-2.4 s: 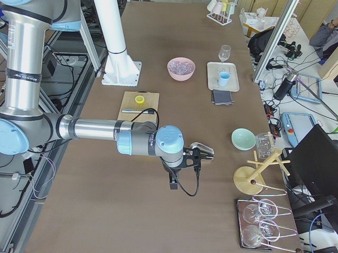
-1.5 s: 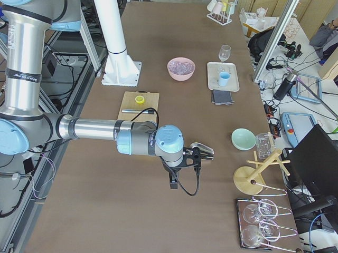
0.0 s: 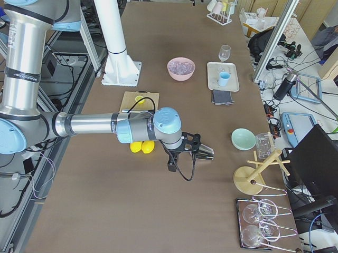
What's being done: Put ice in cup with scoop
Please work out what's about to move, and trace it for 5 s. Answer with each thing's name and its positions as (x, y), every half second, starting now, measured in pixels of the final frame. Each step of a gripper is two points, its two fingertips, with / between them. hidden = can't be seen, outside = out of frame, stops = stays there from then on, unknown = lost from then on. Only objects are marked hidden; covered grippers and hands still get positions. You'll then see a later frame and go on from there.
metal scoop: (199, 151) (199, 151) (199, 151) (199, 151) (199, 151) (199, 151) (198, 148) (198, 146) (197, 140) (197, 123) (193, 113)
robot's left gripper: (202, 1)/(194, 5) (197, 19)/(188, 21) (193, 34)/(183, 35) (190, 40)/(180, 40) (187, 48)/(177, 48) (189, 53)/(178, 53) (189, 55)/(179, 55) (190, 56)/(179, 56) (189, 59)/(178, 59) (189, 62)/(178, 63) (190, 63)/(178, 63)
robot's right gripper: (178, 149)/(175, 167) (183, 140)/(180, 156) (182, 135)/(179, 149) (181, 137)/(178, 150) (182, 141)/(180, 154) (181, 142)/(179, 154) (180, 145)/(178, 153) (180, 147)/(179, 150) (179, 138)/(178, 141) (178, 122)/(178, 125) (177, 117)/(178, 120)

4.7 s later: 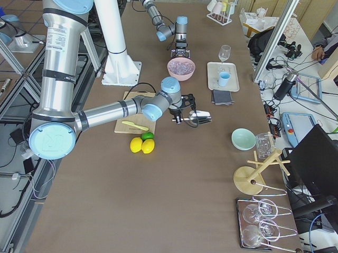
metal scoop: (196, 118) (192, 110) (189, 103) (188, 94) (186, 85) (185, 76) (183, 68) (181, 66) stops
robot's right gripper: (178, 120)/(179, 123) (176, 116)/(177, 118) (174, 113)/(177, 115) (180, 104)/(183, 105) (182, 95)/(185, 96) (178, 83)/(181, 84) (178, 72)/(181, 72) (175, 70)/(178, 70) (173, 66)/(176, 66) (175, 66)/(178, 66) (177, 67)/(180, 67)

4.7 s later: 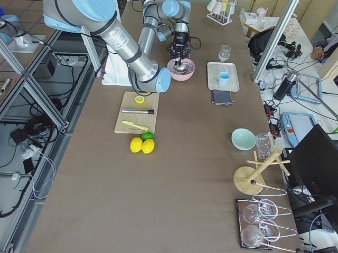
robot's right gripper: (176, 66)/(179, 66) (177, 67)/(180, 67) (176, 67)/(179, 67) (177, 69)/(180, 69) (177, 74)/(180, 74) (177, 75)/(180, 75) (177, 77)/(180, 77) (177, 78)/(180, 78) stops

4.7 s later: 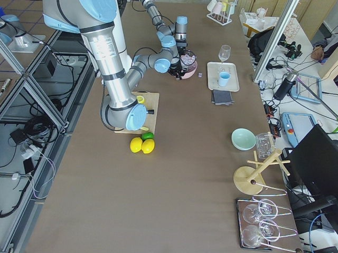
metal scoop: (184, 64) (184, 64) (183, 64) (185, 64) (193, 65) (206, 67) (214, 71) (218, 74) (217, 74) (215, 75) (213, 75)
robot's left gripper: (189, 62)/(178, 63) (189, 62)/(178, 63) (189, 62)/(178, 63) (189, 62)/(178, 63) (190, 62)/(179, 63) (189, 59)/(177, 60) (189, 52)/(178, 52) (190, 43)/(178, 44) (190, 38)/(179, 39) (193, 32)/(183, 34) (198, 16)/(191, 19)
robot's right gripper: (178, 79)/(181, 79) (176, 81)/(179, 81) (171, 77)/(174, 78) (171, 75)/(174, 76) (180, 78)/(183, 79) (192, 76)/(195, 77) (201, 77)/(203, 79) (204, 81)/(206, 83) (204, 81)/(206, 82) (202, 80)/(205, 82) (202, 78)/(204, 80)

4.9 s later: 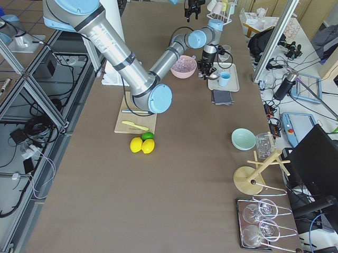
metal scoop: (212, 75) (214, 75) (216, 74) (217, 75) (214, 77) (211, 82) (206, 103) (201, 123) (200, 136) (200, 150) (200, 152)
robot's left gripper: (197, 18)/(190, 21) (201, 3)/(197, 6) outside/(197, 1) outside/(193, 1) stops
robot's right gripper: (202, 78)/(204, 80) (206, 77)/(208, 79) (209, 76)/(211, 78) (208, 77)/(210, 78) (208, 76)/(211, 78) (201, 82)/(203, 83) (191, 101)/(193, 103) (182, 125)/(182, 128) (181, 143)/(181, 146) (180, 148)/(180, 151) (180, 150)/(179, 153)

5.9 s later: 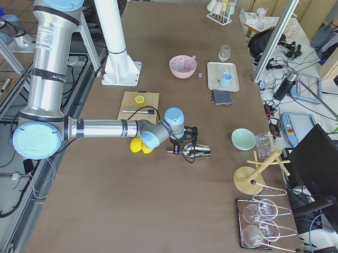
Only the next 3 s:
robot's right gripper: (178, 146)/(178, 152) (178, 135)/(177, 149) (178, 137)/(180, 153) (175, 152)/(179, 170) (173, 162)/(174, 181) (172, 161)/(172, 180) (170, 159)/(169, 178)

